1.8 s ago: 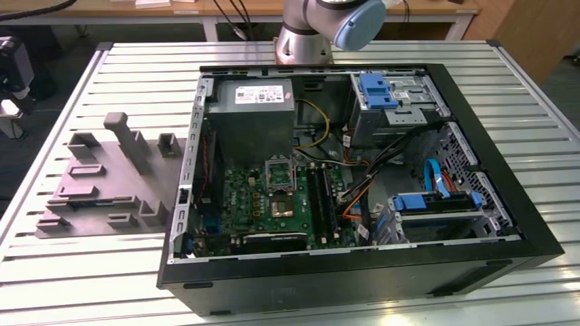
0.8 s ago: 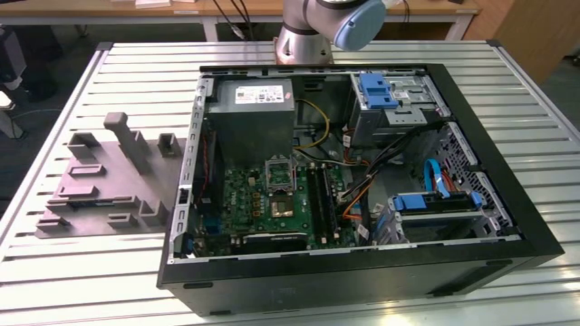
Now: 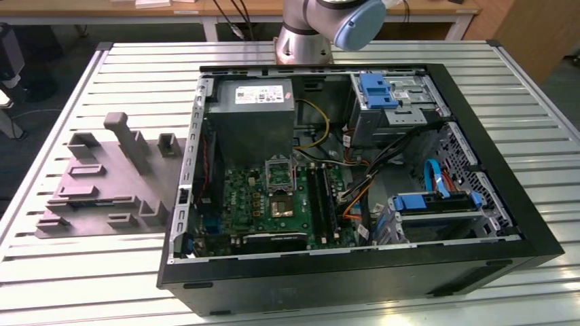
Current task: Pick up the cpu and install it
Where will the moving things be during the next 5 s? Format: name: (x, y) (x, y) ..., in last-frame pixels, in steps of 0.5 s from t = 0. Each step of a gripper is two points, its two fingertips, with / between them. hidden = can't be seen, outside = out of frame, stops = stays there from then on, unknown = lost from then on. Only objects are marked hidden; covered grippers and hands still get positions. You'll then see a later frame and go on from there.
square silver CPU chip: (1, 101) (1, 100) (2, 99) (5, 99) (10, 99) (12, 99) (16, 99) (19, 99) (22, 99) stops
gripper: (23, 110)/outside (23, 110)/outside (25, 110)/outside (29, 110)/(0, 112) (34, 110)/(5, 111) (37, 109)/(8, 111) (40, 109)/(11, 111) (43, 109)/(14, 111) (46, 109)/(17, 111) stops

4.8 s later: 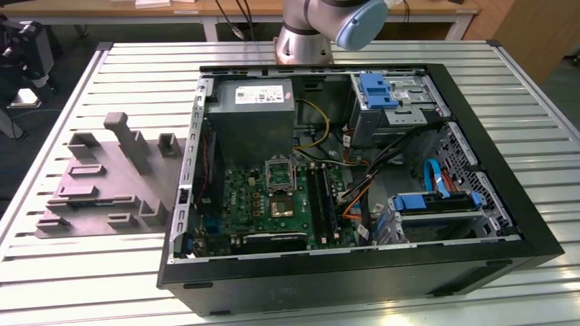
square silver CPU chip: (25, 99) (25, 99) (26, 98) (27, 97) (28, 96) (29, 95) (32, 94) (37, 94) (41, 93) (43, 93) (46, 93)
gripper: (49, 109)/(20, 111) (49, 109)/(20, 111) (50, 109)/(21, 110) (54, 108)/(25, 110) (52, 105)/(22, 107) (51, 104)/(21, 106) (56, 103)/(27, 105) (61, 103)/(31, 105) (64, 103)/(34, 105) stops

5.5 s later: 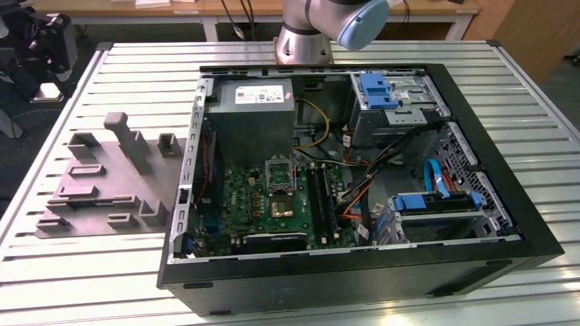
square silver CPU chip: (48, 93) (50, 93) (52, 93) (54, 93) (56, 92) (58, 92) (59, 92) (61, 92) stops
gripper: (70, 103)/(41, 104) (72, 102)/(43, 104) (74, 102)/(45, 104) (76, 102)/(46, 104) (78, 102)/(48, 104) (80, 102)/(50, 104) (81, 102)/(52, 104) (83, 102)/(54, 104) stops

